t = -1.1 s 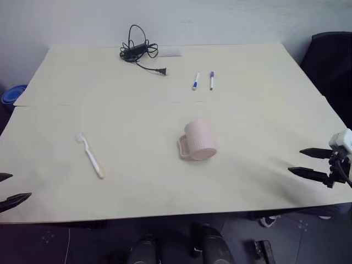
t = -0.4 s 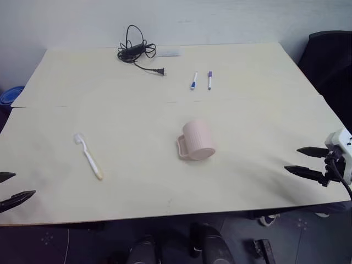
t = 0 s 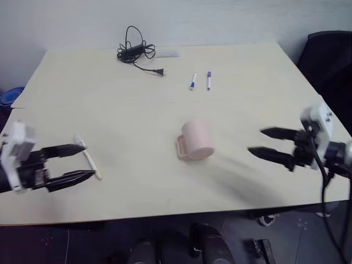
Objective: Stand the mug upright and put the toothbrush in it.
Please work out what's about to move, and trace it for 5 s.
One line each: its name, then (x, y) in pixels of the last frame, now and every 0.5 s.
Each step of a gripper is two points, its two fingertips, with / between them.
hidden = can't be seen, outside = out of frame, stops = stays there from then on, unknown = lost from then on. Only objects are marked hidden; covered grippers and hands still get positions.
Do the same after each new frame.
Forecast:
pink mug: (196, 140) (196, 139) (205, 138) (219, 137) (229, 135) (222, 131) (174, 110) (179, 126) (180, 127) (183, 127) (187, 127)
left gripper: (86, 147)/(96, 172) (119, 148)/(125, 176) (126, 146)/(131, 174) (130, 144)/(135, 171) (133, 142)/(138, 169) (134, 141)/(138, 169) (128, 133)/(135, 160) (125, 131)/(132, 158) (102, 142)/(113, 166) (47, 153)/(70, 166) (55, 152)/(68, 154)
right gripper: (260, 131)/(247, 149) (200, 133)/(189, 143) (190, 140)/(179, 148) (200, 142)/(190, 152) (208, 143)/(200, 154) (208, 135)/(202, 143) (167, 116)/(157, 120) (170, 139)/(159, 147) (187, 146)/(180, 167) (218, 134)/(218, 163) (223, 121)/(222, 153)

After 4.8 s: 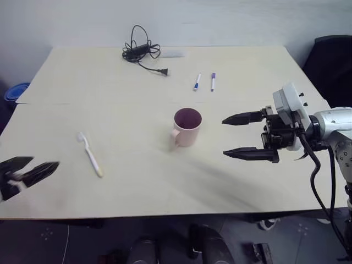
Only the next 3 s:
white and yellow toothbrush: (90, 155) (92, 154) (96, 153) (110, 139) (192, 83) (197, 76) (192, 115)
left gripper: (34, 157)/(60, 162) (85, 143)/(81, 141) (98, 141)/(90, 139) (113, 127)/(109, 132) (195, 72)/(196, 74) (198, 66)/(202, 70) (170, 77)/(177, 97)
right gripper: (222, 122)/(223, 152) (224, 120)/(222, 153) (223, 121)/(218, 155) (228, 121)/(222, 153) (253, 106)/(236, 134) (263, 106)/(243, 131) (260, 106)/(242, 130)

